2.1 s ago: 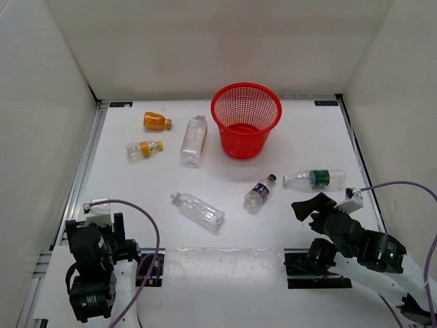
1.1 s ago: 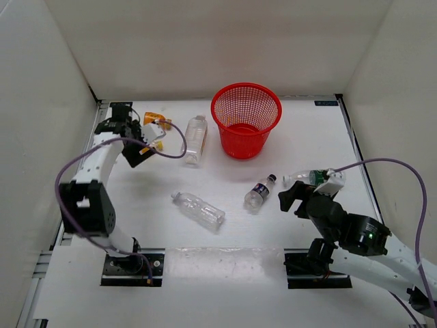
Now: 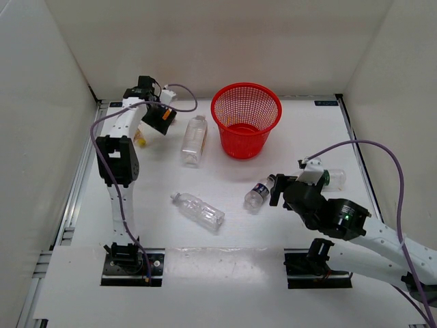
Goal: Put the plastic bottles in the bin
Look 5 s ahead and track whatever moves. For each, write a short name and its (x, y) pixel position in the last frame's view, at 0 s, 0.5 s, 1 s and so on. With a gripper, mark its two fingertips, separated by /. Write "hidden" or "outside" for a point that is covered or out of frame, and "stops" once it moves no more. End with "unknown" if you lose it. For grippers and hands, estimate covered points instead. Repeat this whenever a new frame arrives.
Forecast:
small bottle with yellow cap: (136, 135) (134, 131) (133, 130) (133, 130) (133, 130) (175, 89) (225, 76) (247, 124) (244, 139) stops
robot's left gripper: (149, 124)/(165, 134) (129, 103)/(150, 101) (128, 124)/(147, 122) (125, 127)/(145, 125) (127, 133)/(141, 131) (141, 83)/(157, 85) (258, 73)/(271, 85) (251, 100)/(266, 114) (228, 72)/(248, 87) (162, 78)/(185, 92) (115, 103)/(140, 111)
robot's right gripper: (272, 189)/(298, 190) (270, 190)/(296, 191) (267, 191)/(293, 193) (267, 191)/(293, 192) (265, 187)/(291, 189) (272, 193)/(298, 197) (275, 203)/(300, 208) (292, 181)/(313, 199) (322, 145)/(338, 168) (315, 164)/(325, 185) (311, 174)/(318, 187)

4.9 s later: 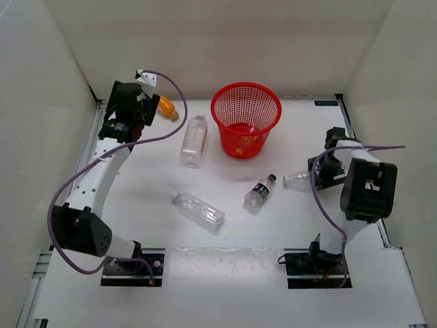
clear unlabelled bottle: (199, 210) (199, 210) (199, 210) (199, 210) (199, 210) (207, 188) (230, 101) (247, 82) (254, 114) (255, 124) (255, 126)
small bottle with black label: (259, 193) (259, 193) (259, 193) (259, 193) (259, 193) (259, 193) (259, 193) (259, 193) (259, 193) (259, 193) (221, 165)
clear bottle with green label: (315, 179) (314, 149) (269, 92) (238, 123) (234, 124) (237, 124) stops
robot's left gripper: (118, 102)/(143, 110) (105, 125)/(130, 132) (156, 160)/(165, 183) (198, 182)/(187, 204) (214, 204)/(200, 222) (216, 199)/(212, 209) (232, 100)/(237, 116) (257, 75)/(263, 88) (246, 99)/(258, 117) (183, 78)/(206, 94) (127, 148)/(152, 153)
robot's right gripper: (311, 173)/(319, 189) (313, 143)/(323, 153) (265, 72)/(281, 75) (231, 110)/(254, 106) (252, 114)/(278, 111) (275, 133)/(301, 136) (284, 163)/(307, 173) (278, 171)/(299, 183) (269, 186)/(290, 197) (268, 186)/(289, 197) (261, 188)/(282, 199)

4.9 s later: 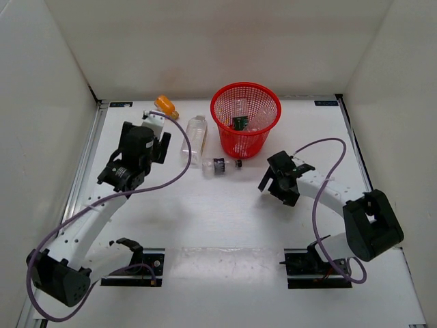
small bottle with black label: (221, 166) (221, 161) (221, 161) hidden hidden hidden hidden (249, 113) (247, 116) stops
robot's left gripper: (131, 139)/(156, 146) (153, 152)/(168, 171) (212, 160)/(201, 179) (227, 157)/(214, 173) (228, 156)/(221, 167) (229, 146)/(229, 161) (248, 100)/(253, 119) (248, 96)/(257, 117) (214, 72)/(233, 91) (105, 138)/(131, 141) (94, 166)/(121, 165)
robot's right gripper: (263, 190)/(283, 201) (257, 176)/(278, 187) (271, 187)/(291, 198) (279, 193)/(300, 205) (280, 192)/(302, 202) (281, 192)/(304, 201) (283, 191)/(305, 201) (284, 187)/(306, 198) (260, 181)/(285, 185) (199, 144)/(223, 147) (180, 139)/(200, 146)

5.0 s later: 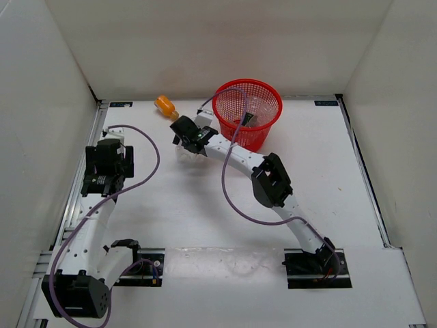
large square clear bottle: (192, 139) (193, 139) (193, 139) (189, 151) (190, 155) (187, 157) (188, 117) (248, 58) (243, 89) (246, 98) (248, 99)
small bottle with black label: (249, 117) (251, 116) (251, 115) (251, 115) (251, 115) (251, 115) (251, 115) (251, 115) hidden hidden (258, 118)
robot's left gripper: (96, 167)/(122, 167) (101, 169)/(127, 170) (102, 169)/(128, 170) (103, 169)/(129, 170) (104, 169)/(129, 170) (104, 169)/(130, 170) (104, 154)/(130, 157) (138, 103)/(160, 113) (159, 94)/(167, 113) (162, 90)/(156, 108) (164, 92)/(157, 109)
robot's right gripper: (182, 139)/(202, 147) (184, 138)/(203, 147) (185, 139)/(201, 146) (177, 162)/(197, 161) (181, 177)/(201, 169) (187, 184)/(204, 175) (180, 130)/(201, 122) (237, 85)/(258, 86) (234, 109)/(254, 109) (233, 103)/(257, 103) (244, 92)/(270, 93)

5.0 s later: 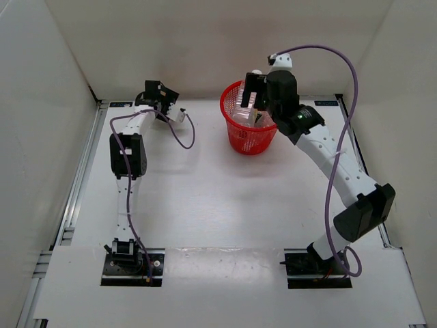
orange bottle: hidden hidden (178, 105) (213, 76) (245, 60) (233, 68) (232, 84) (244, 96) (244, 93) (249, 94) (254, 102)
large square clear bottle: (248, 99) (248, 99) (248, 99) (248, 99) (249, 100) (249, 100) (253, 103) (263, 112) stops
clear unlabelled bottle: (264, 120) (264, 120) (264, 120) (265, 120) (266, 120) (266, 120) (269, 120) (281, 129) stops
small bottle with black label: (258, 118) (258, 118) (258, 118) (259, 118) (259, 118) (259, 118) (263, 120) (272, 127) stops
red mesh bin: (253, 116) (253, 116) (253, 116) (254, 116) (254, 116) (254, 116) (256, 117) (267, 125) stops
robot's left gripper: (164, 91)/(157, 108) (167, 97)/(162, 109) (175, 94)/(171, 108) (176, 28)/(190, 46) (244, 71)/(254, 83) (226, 77)/(240, 86) (223, 97)/(235, 106) (234, 101)/(244, 115) (231, 91)/(241, 106) (238, 95)/(247, 110) (243, 99)/(254, 118)
robot's right gripper: (245, 93)/(271, 94) (258, 102)/(285, 104) (263, 107)/(290, 110) (292, 122)/(319, 131) (310, 142)/(336, 155) (308, 144)/(334, 158) (307, 145)/(333, 158) (306, 146)/(332, 159) (303, 148)/(328, 160) stops

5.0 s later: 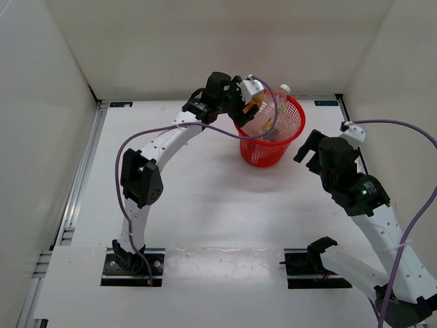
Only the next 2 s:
orange bottle: (254, 102) (252, 109) (249, 110) stops
robot's left gripper: (243, 99)/(254, 118) (241, 99)/(250, 121) (248, 105)/(254, 128) (238, 76)/(251, 100) (99, 122)/(126, 125)
robot's right gripper: (302, 148)/(327, 160) (300, 149)/(326, 160) (299, 149)/(325, 161) (303, 149)/(328, 162) (310, 169)/(334, 183)

